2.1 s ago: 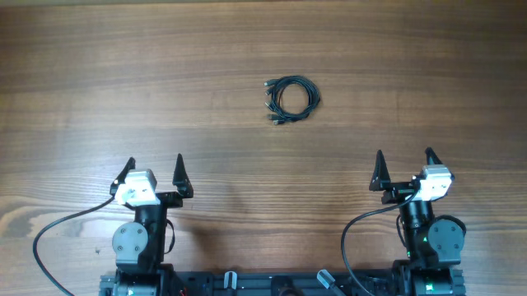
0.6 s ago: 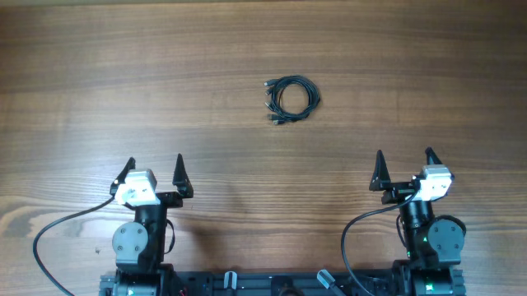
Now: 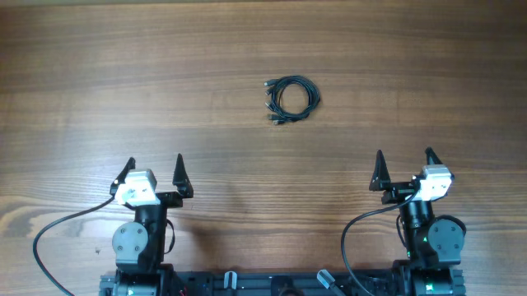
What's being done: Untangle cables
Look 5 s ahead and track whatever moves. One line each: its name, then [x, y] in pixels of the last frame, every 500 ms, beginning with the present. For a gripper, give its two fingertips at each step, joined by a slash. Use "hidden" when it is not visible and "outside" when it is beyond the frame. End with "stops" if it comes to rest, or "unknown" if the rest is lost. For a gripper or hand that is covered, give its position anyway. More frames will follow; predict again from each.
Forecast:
robot's left gripper: [134, 158]/[178, 155] [140, 155]/[183, 154] [94, 176]/[153, 177] [142, 115]/[189, 116] [146, 88]/[194, 93] [209, 71]/[247, 81] [258, 82]/[288, 95] [261, 87]/[287, 99] [281, 93]/[302, 106] [282, 73]/[305, 87] [277, 84]/[296, 93]
robot's right gripper: [380, 152]/[425, 149] [380, 152]/[425, 149] [373, 154]/[414, 151] [406, 140]/[459, 135] [368, 59]/[412, 56] [372, 63]/[418, 56] [392, 79]/[440, 84] [389, 80]/[437, 87] [388, 82]/[436, 89] [381, 86]/[427, 90] [375, 87]/[421, 91]

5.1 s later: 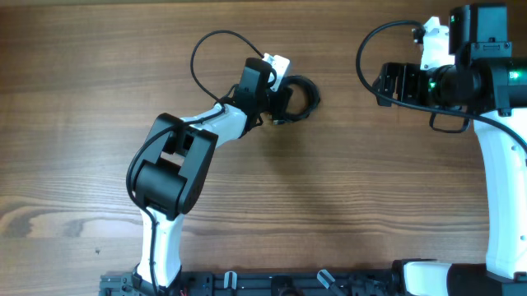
black cable bundle: [292, 99] [296, 102] [294, 102] [269, 107] [262, 111] [261, 113] [261, 113] [261, 113] [262, 113] [269, 111] [289, 116]
robot's left gripper: [278, 84]/[295, 92] [283, 89]/[283, 89] [281, 89]/[282, 90] [260, 51]/[261, 51] [229, 53]/[246, 51] [202, 75]/[227, 74] [201, 81]/[227, 81] [201, 85]/[227, 85] [201, 85]/[226, 85] [201, 89]/[234, 89] [264, 122]/[289, 129]
robot's right gripper: [375, 87]/[421, 91] [375, 87]/[421, 91] [375, 87]/[421, 91] [366, 75]/[410, 78] [316, 102]/[343, 98] [286, 121]/[313, 120] [276, 115]/[296, 114] [278, 105]/[292, 104] [285, 101]/[296, 101] [286, 101]/[286, 101] [296, 87]/[296, 87]

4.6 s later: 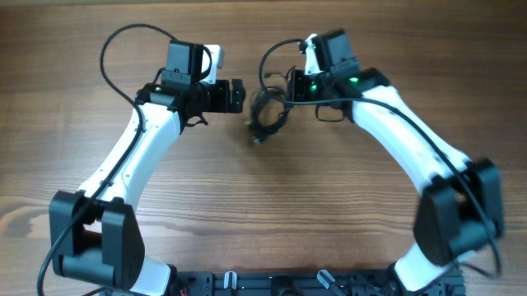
black cable bundle: [271, 110] [294, 118] [296, 115] [298, 120] [301, 128] [302, 130] [303, 130] [287, 117] [264, 102] [246, 101] [232, 111]
robot's left gripper: [210, 92]/[246, 94] [275, 126]/[297, 136] [280, 128]/[299, 140] [272, 131]/[272, 131] [269, 108]/[288, 122] [276, 109]/[295, 124] [278, 114]/[294, 125] [292, 124]/[292, 124] [261, 76]/[261, 76] [205, 54]/[205, 54] [194, 57]/[194, 57]
robot's right gripper: [291, 88]/[291, 88] [297, 87]/[297, 87] [297, 81]/[297, 81] [300, 78]/[300, 78] [307, 95]/[309, 95] [318, 105]/[340, 110] [331, 111]/[351, 119] [331, 111]/[350, 118] [322, 112]/[342, 118] [285, 115]/[300, 113] [245, 113]/[260, 109]

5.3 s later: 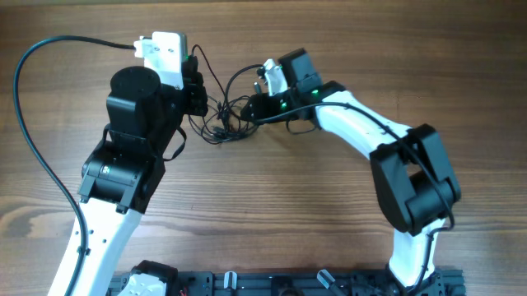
black cable bundle: [224, 117] [256, 108] [315, 93] [322, 94] [317, 92] [319, 94] [316, 98] [278, 94] [265, 98] [253, 103] [246, 105]
robot's left gripper: [194, 58]/[194, 58] [194, 60]/[194, 60] [187, 65]/[187, 65] [152, 72]/[180, 70] [252, 83]/[276, 91] [286, 78]/[302, 95] [290, 81]/[306, 96] [268, 78]/[268, 78] [226, 69]/[226, 69] [259, 65]/[260, 65] [244, 57]/[244, 57]
robot's right gripper: [241, 116]/[256, 114] [230, 122]/[237, 121] [354, 89]/[354, 89] [360, 94]/[360, 94] [332, 69]/[332, 69] [330, 77]/[330, 78] [321, 81]/[321, 81] [332, 83]/[333, 83] [388, 83]/[422, 100] [320, 87]/[352, 87] [266, 107]/[286, 92]

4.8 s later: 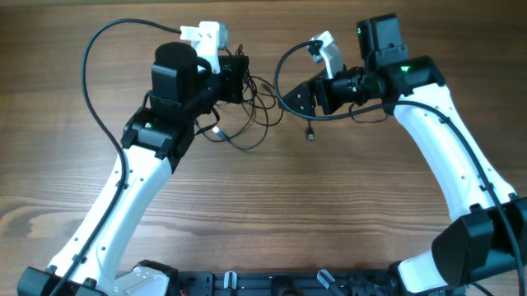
black cable bundle: [247, 105] [245, 105] [292, 95] [292, 97] [329, 121] [279, 120] stops
robot's left gripper: [247, 59]/[247, 59] [242, 56]/[242, 56] [237, 66]/[237, 66] [214, 81]/[214, 81] [136, 74]/[149, 69] [163, 79]/[175, 75] [174, 83]/[187, 80] [177, 83]/[190, 80] stops
robot's right gripper: [280, 105]/[301, 90] [270, 101]/[270, 101] [395, 105]/[396, 106] [398, 105]/[399, 105] [428, 103]/[428, 103] [303, 85]/[303, 85] [324, 78]/[365, 81] [306, 109]/[332, 117] [314, 117]/[332, 126] [309, 131]/[309, 132] [309, 128]/[320, 133]

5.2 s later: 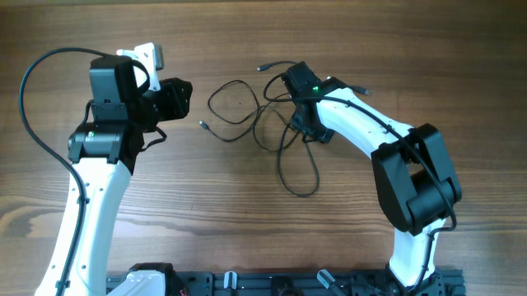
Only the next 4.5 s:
black cable bundle: [281, 121] [281, 121] [281, 122] [281, 129] [286, 149] [298, 162] [301, 156] [301, 155] [301, 150] [285, 125]
robot's left gripper: [178, 88]/[191, 86] [178, 90]/[191, 88] [178, 91]/[191, 89] [170, 92]/[199, 88] [214, 78]/[239, 80] [279, 95]/[290, 114] [280, 109]/[288, 129] [286, 115]/[291, 134] [294, 114]/[296, 133] [283, 111]/[283, 111]
robot's right gripper: [307, 126]/[323, 135] [312, 127]/[321, 132] [310, 126]/[323, 134] [299, 127]/[299, 127] [319, 109]/[320, 109] [310, 109]/[310, 109] [304, 102]/[304, 102] [302, 98]/[302, 98] [294, 100]/[294, 100] [300, 103]/[300, 103]

